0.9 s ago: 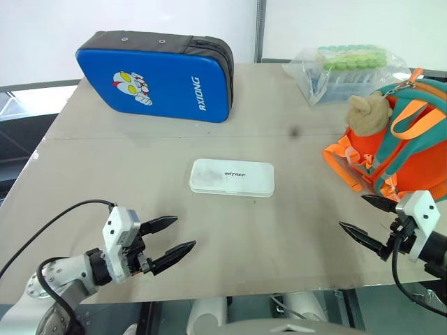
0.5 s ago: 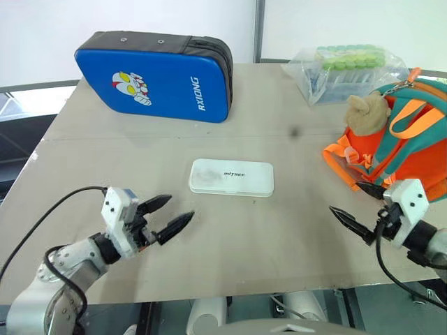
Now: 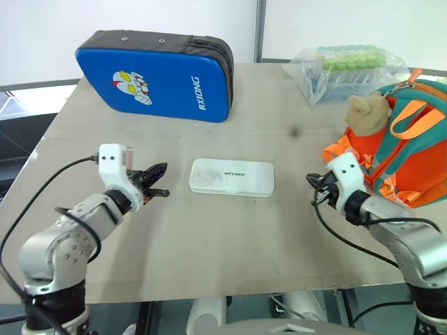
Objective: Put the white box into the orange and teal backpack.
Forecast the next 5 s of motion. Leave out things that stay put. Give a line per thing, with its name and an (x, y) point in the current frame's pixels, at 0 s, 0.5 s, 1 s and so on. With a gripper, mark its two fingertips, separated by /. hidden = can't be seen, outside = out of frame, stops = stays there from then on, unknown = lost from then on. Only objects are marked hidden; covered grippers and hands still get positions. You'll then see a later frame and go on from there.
white flat box: (232, 177) (233, 181) (243, 189) (238, 190) (234, 191) (232, 193) (232, 178) (253, 166) (227, 156) (176, 127) (158, 136)
orange and teal backpack: (407, 142) (407, 142) (407, 142) (407, 142) (407, 142) (407, 142) (409, 144) (405, 142) (397, 136) (306, 132) (285, 143)
beige plush zipper charm: (368, 114) (368, 114) (368, 114) (368, 114) (368, 114) (368, 114) (373, 116) (365, 114) (359, 91) (268, 131) (276, 168)
left gripper: (167, 163)/(165, 166) (191, 190)/(189, 192) (190, 212)/(183, 211) (204, 206)/(198, 207) (218, 199)/(212, 203) (226, 196)/(222, 201) (226, 184)/(223, 188) (244, 173)/(240, 178) (223, 164)/(220, 169) (178, 137)/(175, 143) (156, 150)/(153, 156)
right gripper: (306, 177)/(310, 174) (275, 181)/(278, 177) (305, 190)/(309, 186) (292, 184)/(295, 181) (279, 179)/(282, 176) (272, 177)/(276, 173) (328, 193)/(358, 169) (381, 157)/(382, 151) (354, 108)/(361, 106) (298, 137)/(304, 134) (292, 149)/(296, 146)

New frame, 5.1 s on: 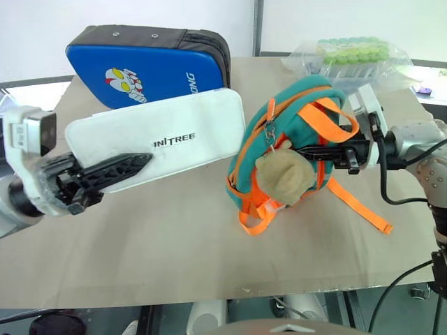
white flat box: (156, 140) (152, 146) (213, 152) hidden hidden hidden hidden hidden hidden hidden hidden
orange and teal backpack: (286, 145) (284, 144) (288, 142) (288, 147) (278, 136) (275, 135) (277, 134) (282, 127) (287, 128) (286, 139) (286, 141)
beige plush zipper charm: (284, 174) (285, 171) (270, 165) (247, 159) (221, 130) (216, 113) (206, 111) (193, 143) (200, 147) (201, 153) (210, 166)
left gripper: (153, 155)/(149, 161) (146, 163)/(142, 169) (209, 166)/(205, 163) (285, 151)/(282, 147) (202, 148)/(198, 142) (226, 120)/(221, 125) (220, 111)/(217, 119) (202, 142)/(199, 148) (209, 148)/(204, 149) (206, 164)/(197, 160) (193, 220)/(176, 202)
right gripper: (293, 150)/(298, 147) (292, 147)/(297, 144) (288, 154)/(293, 150) (276, 167)/(280, 164) (267, 136)/(271, 134) (268, 138)/(272, 136) (278, 131)/(283, 129) (303, 89)/(308, 86) (313, 102)/(318, 98) (313, 164)/(320, 157) (357, 221)/(372, 194)

